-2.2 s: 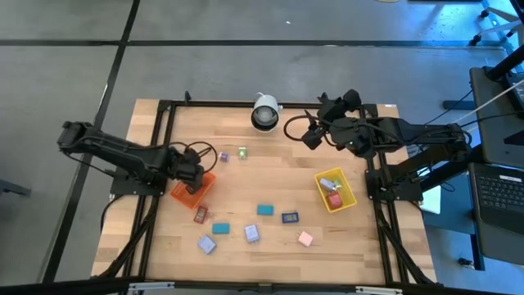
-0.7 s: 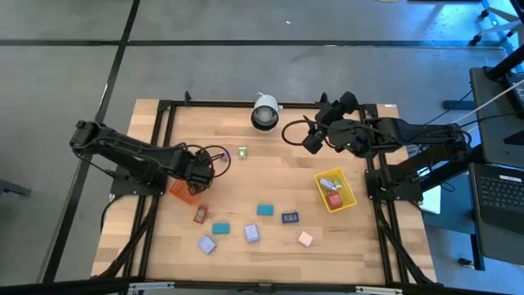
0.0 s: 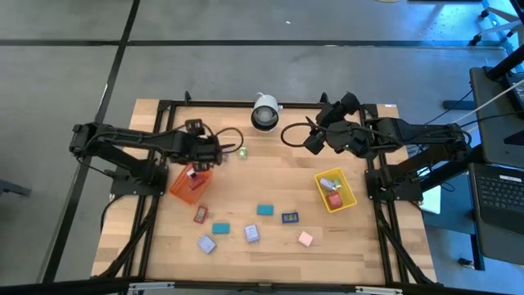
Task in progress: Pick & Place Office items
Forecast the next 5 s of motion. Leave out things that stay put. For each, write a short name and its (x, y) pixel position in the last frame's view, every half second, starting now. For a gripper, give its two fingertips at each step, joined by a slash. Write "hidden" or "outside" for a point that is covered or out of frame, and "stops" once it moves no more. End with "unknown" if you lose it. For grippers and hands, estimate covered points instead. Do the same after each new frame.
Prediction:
purple pencil sharpener: (224, 157) (224, 157) hidden hidden hidden hidden hidden hidden (236, 157) (233, 153) (233, 166)
robot's left gripper: (205, 134)/(207, 146) (216, 140)/(215, 153) (220, 148)/(217, 160) (222, 149)/(219, 161) (224, 155)/(221, 166) (221, 157)/(219, 166) (220, 159)/(219, 165) (222, 163)/(220, 168) (245, 153)/(243, 158) (239, 154)/(234, 160) (236, 171)/(231, 176)
robot's right gripper: (307, 117)/(318, 104) (312, 123)/(322, 110) (313, 123)/(323, 111) (313, 123)/(323, 111) (312, 125)/(322, 113) (312, 126)/(322, 114) (312, 126)/(321, 114) (307, 130)/(316, 117) (310, 127)/(318, 114) (278, 164)/(277, 146) (249, 165)/(249, 146)

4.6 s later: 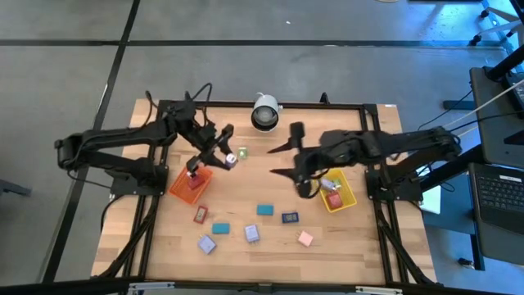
purple pencil sharpener: (231, 160) (234, 169) (237, 171) (238, 168) (239, 167) (239, 167) (240, 166) (241, 165) (241, 165) (243, 160) (245, 154)
robot's left gripper: (236, 163)/(231, 168) (237, 173)/(232, 179) (242, 175)/(237, 180) (243, 171)/(238, 176) (243, 170)/(238, 175) (243, 170)/(238, 175) (244, 169)/(239, 174) (245, 168)/(240, 172) (245, 168)/(240, 172) (247, 163)/(241, 170) (249, 157)/(243, 164)
robot's right gripper: (269, 170)/(267, 153) (248, 167)/(248, 146) (247, 176)/(247, 156) (237, 176)/(238, 156) (236, 174)/(237, 156) (236, 174)/(237, 157) (237, 171)/(237, 155) (238, 165)/(239, 154) (239, 166)/(239, 155) (240, 161)/(241, 152) (242, 157)/(243, 149)

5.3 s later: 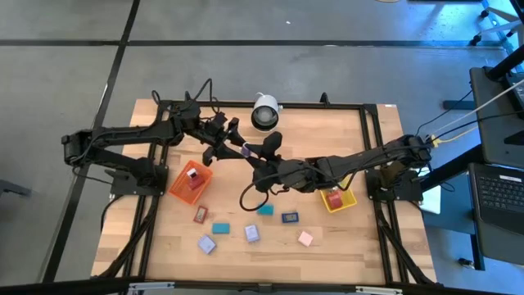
purple pencil sharpener: (246, 151) (271, 133) (301, 138) hidden (327, 176) (328, 180) (330, 180) (330, 180) hidden hidden hidden
robot's left gripper: (250, 150)/(244, 158) (233, 143)/(227, 152) (221, 147)/(218, 156) (227, 148)/(227, 159) (228, 154)/(227, 165) (229, 151)/(230, 162) (229, 153)/(229, 163) (229, 153)/(229, 164) (229, 156)/(229, 166) (229, 154)/(229, 164) (230, 147)/(234, 155)
robot's right gripper: (246, 151)/(247, 143) (269, 134)/(273, 124) (309, 149)/(313, 141) (319, 170)/(324, 163) (325, 172)/(331, 166) (327, 180)/(332, 174) (326, 183)/(331, 177) (326, 184)/(332, 178) (324, 184)/(332, 174) (325, 177)/(334, 167) (321, 154)/(332, 145)

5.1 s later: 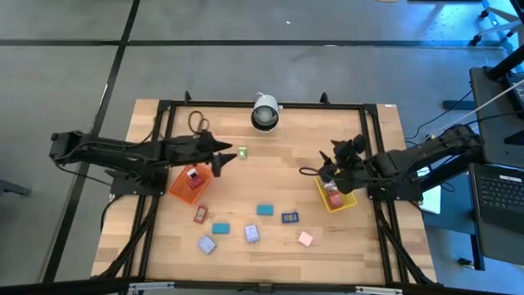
green pencil sharpener: (242, 152) hidden hidden hidden hidden hidden hidden hidden hidden hidden (273, 160)
robot's left gripper: (233, 147)/(237, 155) (241, 150)/(248, 156) (240, 147)/(249, 153) (233, 151)/(243, 155) (238, 151)/(248, 155) (237, 148)/(246, 153) (240, 145)/(249, 150) (239, 148)/(247, 153) (242, 152)/(247, 155) (275, 143)/(277, 146) (274, 162)/(272, 169)
robot's right gripper: (320, 151)/(331, 141) (320, 148)/(330, 138) (319, 150)/(329, 139) (318, 155)/(327, 144) (316, 159)/(325, 148) (315, 162)/(324, 150) (315, 163)/(323, 151) (314, 164)/(323, 152) (314, 164)/(323, 152) (305, 165)/(313, 153) (291, 162)/(300, 148)

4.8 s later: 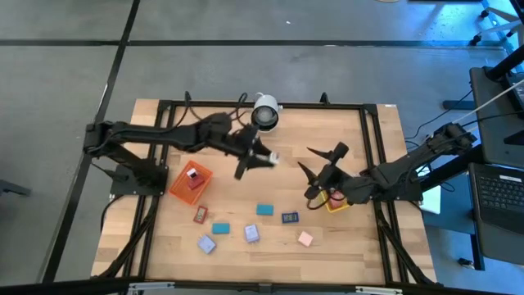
green pencil sharpener: (273, 158) (273, 157) (271, 151) (268, 152) (267, 151) (267, 150) (267, 150) (267, 150) (262, 162) (253, 182) (238, 194)
robot's left gripper: (275, 158)/(273, 164) (275, 149)/(273, 156) (273, 152)/(270, 159) (270, 152)/(267, 159) (270, 150)/(266, 156) (270, 149)/(266, 156) (270, 151)/(266, 157) (270, 151)/(266, 157) (270, 149)/(266, 156) (271, 149)/(265, 158) (264, 170)/(264, 170)
robot's right gripper: (298, 161)/(307, 148) (282, 157)/(288, 146) (276, 144)/(286, 131) (266, 158)/(276, 144) (266, 160)/(275, 146) (264, 162)/(272, 148) (265, 159)/(271, 150) (266, 158)/(272, 149) (267, 155)/(273, 146) (270, 152)/(275, 145) (276, 150)/(280, 144)

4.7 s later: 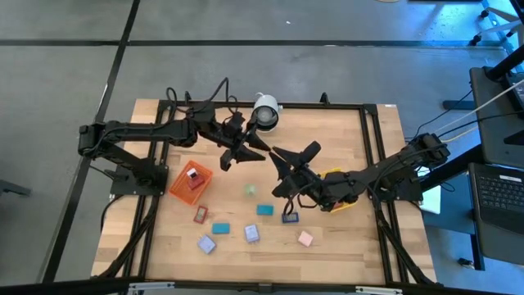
green pencil sharpener: (250, 190) (230, 196) (211, 202) (211, 202) hidden hidden hidden hidden hidden (242, 202) (241, 204)
robot's left gripper: (270, 152)/(266, 158) (260, 167)/(260, 171) (243, 168)/(243, 179) (215, 184)/(215, 194) (207, 199)/(206, 210) (208, 196)/(207, 206) (211, 198)/(210, 206) (232, 199)/(230, 206) (242, 200)/(239, 205) (243, 203)/(239, 208) (241, 207)/(237, 212)
robot's right gripper: (270, 152)/(273, 147) (272, 161)/(276, 152) (256, 194)/(259, 181) (256, 194)/(259, 181) (256, 198)/(258, 184) (255, 200)/(257, 187) (255, 203)/(257, 189) (259, 201)/(259, 187) (259, 204)/(258, 192) (252, 211)/(250, 193) (244, 216)/(241, 197)

